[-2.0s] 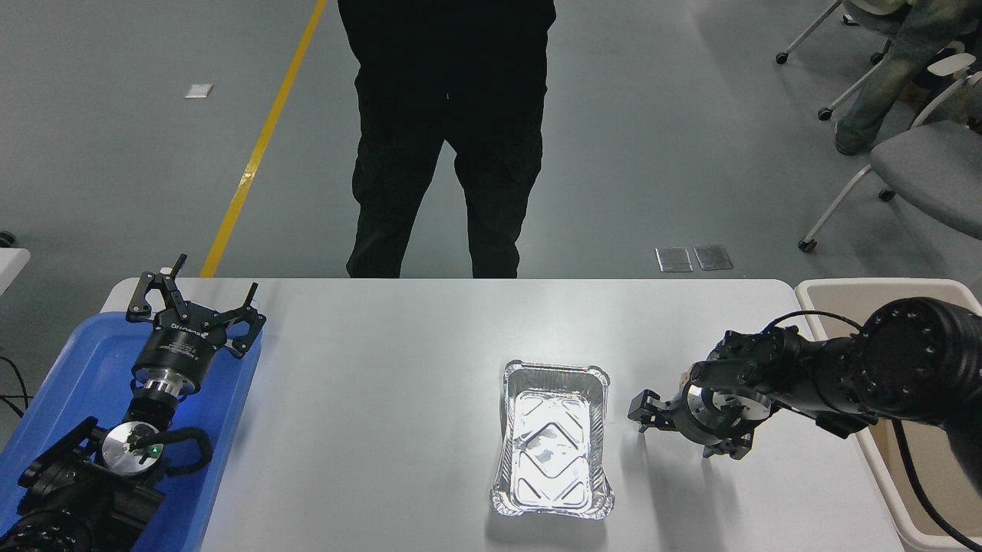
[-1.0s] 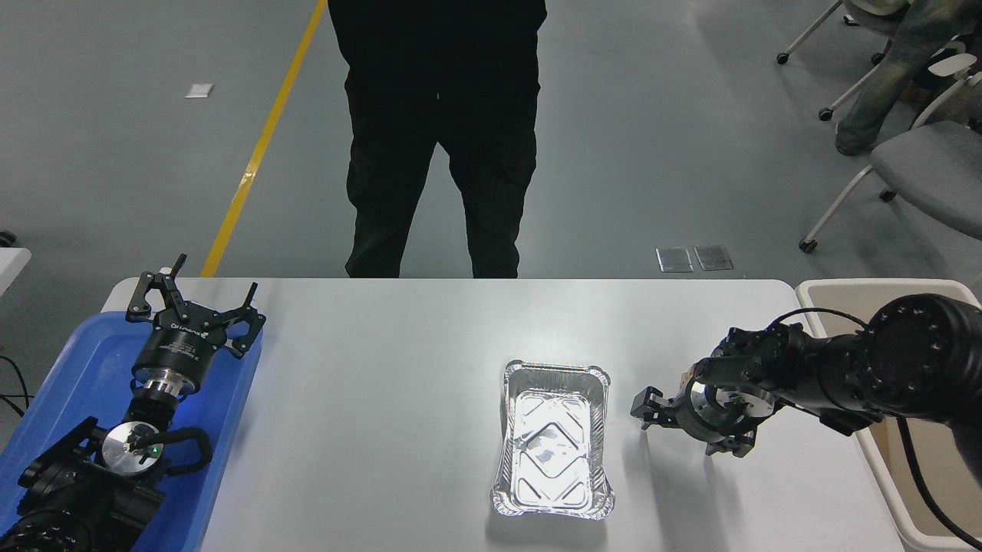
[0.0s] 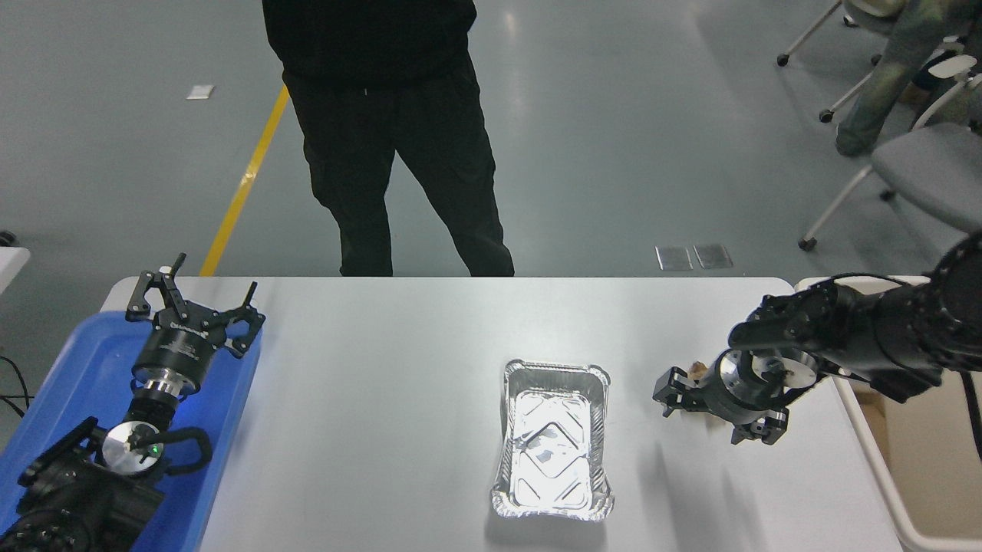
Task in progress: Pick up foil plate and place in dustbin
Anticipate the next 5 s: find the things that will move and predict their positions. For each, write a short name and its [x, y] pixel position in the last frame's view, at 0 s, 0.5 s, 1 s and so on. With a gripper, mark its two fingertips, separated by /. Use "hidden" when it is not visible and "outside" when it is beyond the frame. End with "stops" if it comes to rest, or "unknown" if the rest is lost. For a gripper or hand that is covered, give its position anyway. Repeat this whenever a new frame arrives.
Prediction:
robot's right gripper: [670, 410]/[732, 436] [680, 357]/[756, 377] [711, 244]/[802, 262] [728, 224]/[825, 241] [732, 262]/[815, 279] [723, 326]/[796, 341] [632, 386]/[698, 398] [574, 424]/[637, 437] [579, 421]/[637, 438] [598, 440]/[616, 446] [605, 450]/[605, 450]

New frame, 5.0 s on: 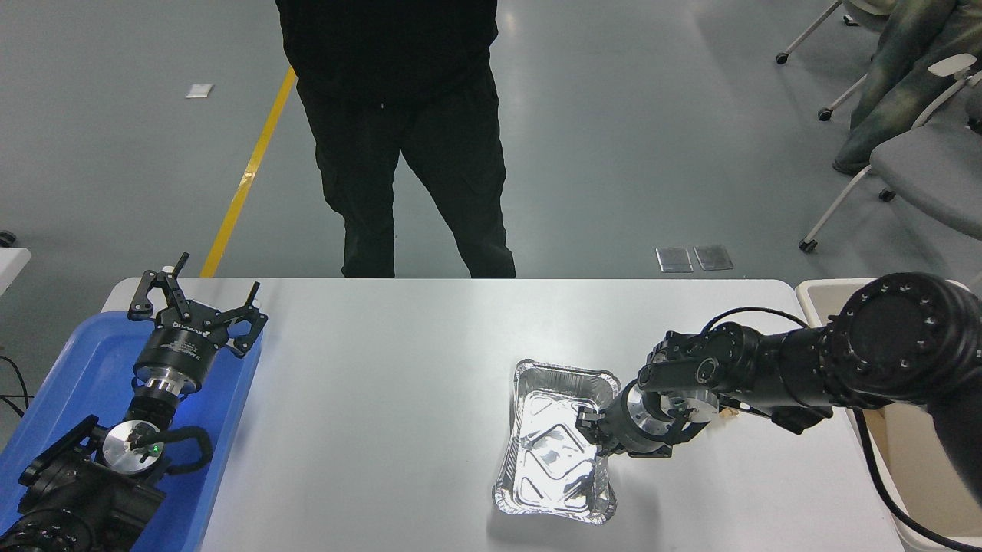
aluminium foil tray: [558, 442] [548, 437] [579, 372] [605, 281] [679, 248] [856, 252] [956, 314] [964, 373] [980, 394] [964, 411] [887, 496]
robot's right gripper: [605, 450]/[605, 450] [594, 449]/[594, 449] [635, 379]/[635, 379] [661, 277]/[661, 277] [738, 259]/[738, 259] [930, 274]/[930, 274] outside outside outside outside outside

